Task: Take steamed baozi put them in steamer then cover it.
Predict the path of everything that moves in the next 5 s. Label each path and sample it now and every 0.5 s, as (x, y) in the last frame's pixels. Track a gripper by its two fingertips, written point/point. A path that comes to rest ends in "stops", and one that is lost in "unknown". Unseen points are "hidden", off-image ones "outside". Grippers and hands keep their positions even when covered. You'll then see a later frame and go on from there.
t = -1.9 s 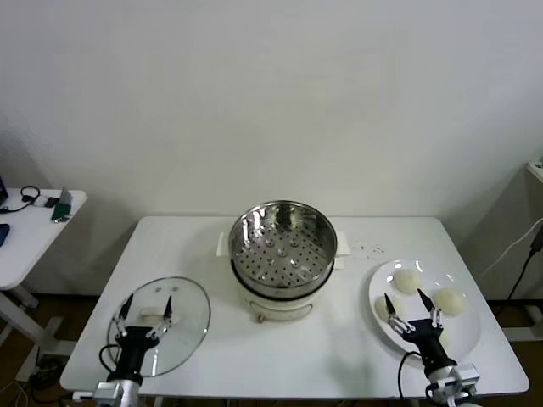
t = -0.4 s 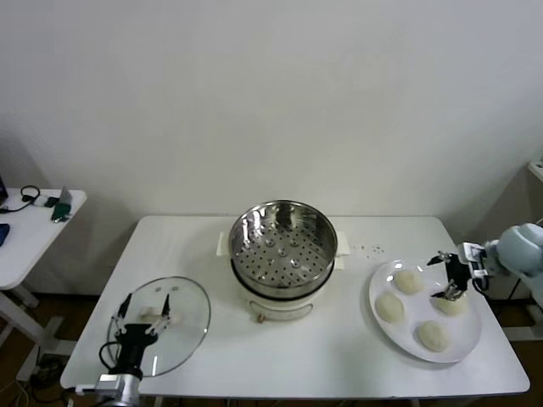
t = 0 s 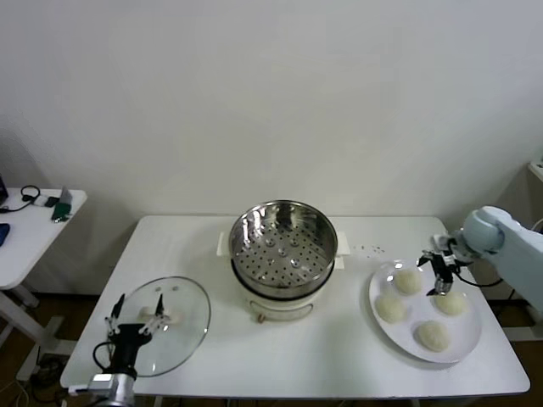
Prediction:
white baozi: (407, 282) (407, 282) (406, 281) (399, 259) (383, 236) (334, 208) (294, 211) (284, 227) (283, 232) stops
robot's left gripper: (119, 301)/(156, 301) (114, 304)/(151, 303) (112, 305)/(149, 303) (111, 306)/(148, 304) (109, 308)/(147, 306) (109, 307)/(147, 305) (104, 307)/(143, 305) (103, 305)/(142, 303) (103, 303)/(143, 301) (106, 302)/(145, 301) (112, 301)/(151, 300)
robot's right gripper: (413, 271)/(422, 299) (402, 271)/(412, 298) (403, 273)/(411, 295) (400, 263)/(410, 284) (369, 211)/(386, 230) (311, 191)/(335, 203) (276, 215)/(301, 221) (271, 231)/(296, 235) (268, 227)/(298, 233) (299, 198)/(328, 214) (375, 220)/(391, 249)

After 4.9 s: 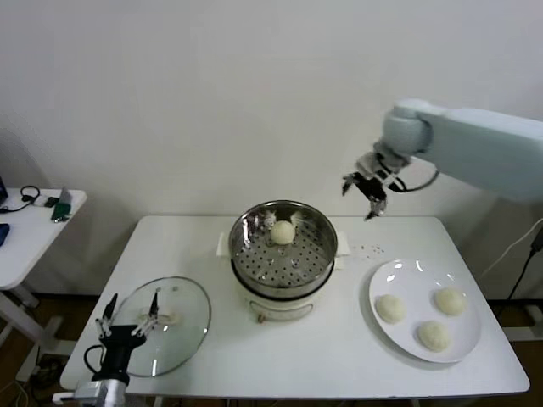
white baozi: (389, 308) (389, 308) (389, 308) (389, 308) (392, 302) (395, 296) (377, 232) (309, 215) (290, 230) (272, 245) (257, 257)
robot's left gripper: (111, 301)/(150, 300) (109, 304)/(149, 303) (105, 309)/(144, 307) (103, 311)/(143, 309) (103, 311)/(142, 309) (103, 311)/(143, 309) (114, 311)/(154, 311) (117, 309)/(157, 310) (117, 312)/(156, 313) (115, 315)/(154, 316) (114, 316)/(154, 317)
robot's right gripper: (362, 209)/(380, 237) (397, 269)/(408, 299) (397, 295)/(406, 325) (388, 298)/(396, 327) (386, 300)/(392, 325) (392, 281)/(397, 306) (365, 217)/(370, 242) (297, 209)/(302, 234) (260, 235)/(266, 258) (255, 243)/(262, 268) (262, 235)/(270, 262)

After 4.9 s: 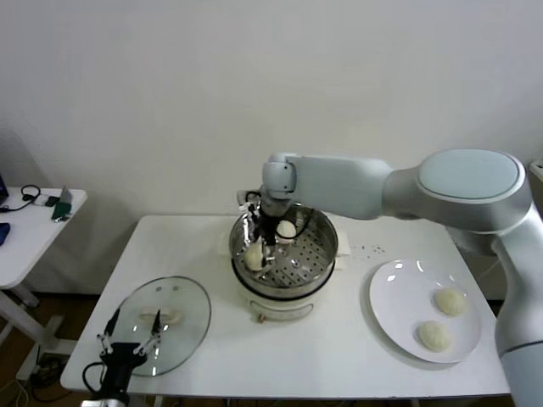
white baozi: (434, 336) (434, 336) (434, 336) (434, 336) (434, 336) (434, 336) (430, 328) (407, 286) (360, 244) (310, 246) (292, 267)
robot's left gripper: (114, 316)/(153, 317) (114, 315)/(153, 316) (117, 312)/(156, 313) (111, 319)/(151, 319) (109, 323)/(149, 323) (109, 324)/(149, 324) (110, 324)/(149, 324) (111, 322)/(151, 322) (113, 324)/(153, 324) (110, 328)/(150, 329) (113, 330)/(152, 330)
robot's right gripper: (258, 238)/(265, 265) (301, 223)/(311, 251) (372, 248)/(384, 278) (411, 298)/(426, 329) (426, 319)/(441, 352) (427, 325)/(442, 354) (426, 324)/(440, 350) (396, 272)/(416, 295) (337, 224)/(365, 237) (290, 242)/(320, 245) (277, 270)/(306, 269)

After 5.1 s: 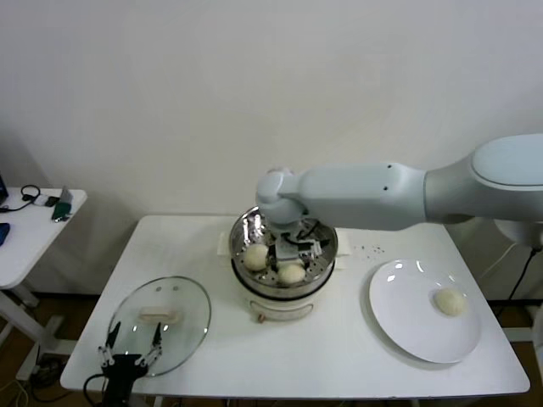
white baozi: (450, 301) (450, 301) (450, 301) (450, 301) (450, 301) (450, 301) (450, 301) (450, 301) (439, 281) (395, 247) (343, 211)
robot's left gripper: (115, 329)/(154, 329) (115, 330)/(154, 330) (116, 327)/(155, 328) (115, 316)/(154, 317) (112, 313)/(152, 313) (111, 314)/(151, 314) (110, 314)/(150, 314) (110, 317)/(150, 316) (113, 318)/(152, 317) (122, 316)/(160, 316) (132, 313)/(170, 314)
robot's right gripper: (276, 273)/(305, 272) (272, 275)/(305, 273) (283, 236)/(317, 242) (352, 220)/(375, 245) (412, 263)/(426, 293) (441, 286)/(454, 316) (446, 290)/(459, 320) (446, 294)/(457, 319) (438, 279)/(445, 303) (396, 219)/(399, 242) (342, 196)/(346, 218)

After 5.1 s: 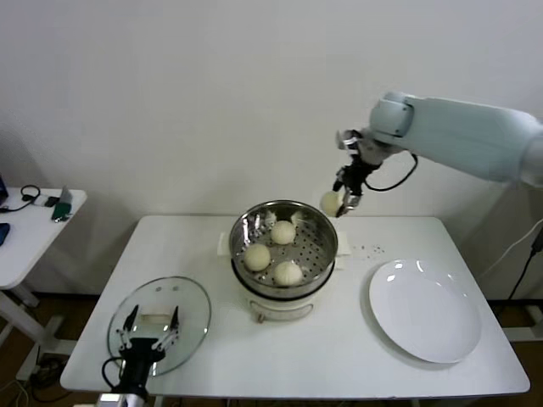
white baozi: (333, 203) (324, 219) (316, 234) (308, 249) stops
robot's left gripper: (133, 313)/(171, 314) (127, 318)/(166, 319) (124, 319)/(162, 319) (124, 317)/(162, 317) (119, 312)/(158, 311) (119, 307)/(159, 308) (114, 301)/(155, 303) (104, 293)/(145, 303) (116, 299)/(140, 320) (139, 305)/(152, 327) (142, 300)/(151, 321)
robot's right gripper: (332, 197)/(336, 219) (306, 222)/(312, 244) (306, 237)/(313, 259) (307, 231)/(315, 257) (315, 208)/(320, 237) (322, 191)/(316, 221) (349, 187)/(330, 212) (370, 209)/(344, 225) (393, 246)/(364, 254) (403, 268)/(373, 276) (401, 280)/(371, 289)

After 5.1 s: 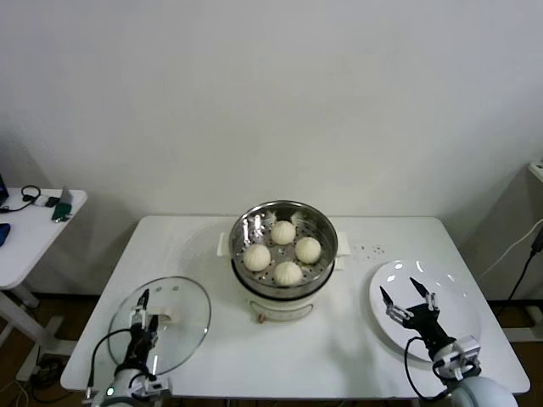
round glass lid: (159, 326) (159, 326) (159, 326) (153, 322) (152, 312) (175, 279) (198, 246) (234, 229) (274, 236) (286, 242) (284, 244)
robot's left gripper: (142, 297)/(151, 318) (145, 291)/(154, 311) (148, 291)/(154, 307) (151, 298)/(153, 302) (140, 289)/(140, 291) (116, 249)/(117, 251) (155, 208)/(156, 211) (220, 199)/(221, 202) (264, 206)/(264, 208) (279, 212)/(279, 214) (278, 215)/(278, 217)
robot's right gripper: (401, 283)/(371, 291) (400, 288)/(370, 297) (398, 292)/(368, 301) (397, 293)/(367, 302) (398, 290)/(369, 300) (399, 279)/(370, 289) (397, 268)/(369, 277) (402, 266)/(374, 276) (407, 269)/(379, 278) stops

